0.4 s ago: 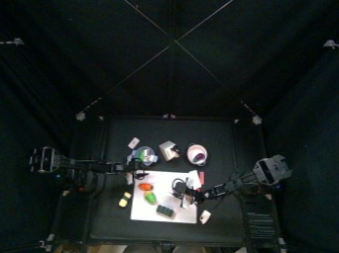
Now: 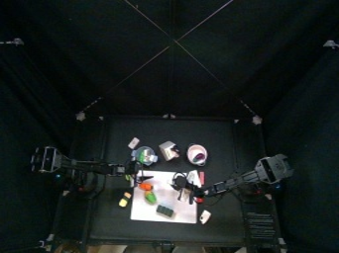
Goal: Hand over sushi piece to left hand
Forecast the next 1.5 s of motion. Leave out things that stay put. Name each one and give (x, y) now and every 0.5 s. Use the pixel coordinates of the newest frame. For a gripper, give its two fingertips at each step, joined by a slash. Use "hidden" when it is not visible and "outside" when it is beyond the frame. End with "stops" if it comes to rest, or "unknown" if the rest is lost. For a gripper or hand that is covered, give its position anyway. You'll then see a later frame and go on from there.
left gripper: (153, 177)/(154, 176) (162, 186)/(163, 176) (169, 186)/(171, 178) (170, 186)/(171, 181)

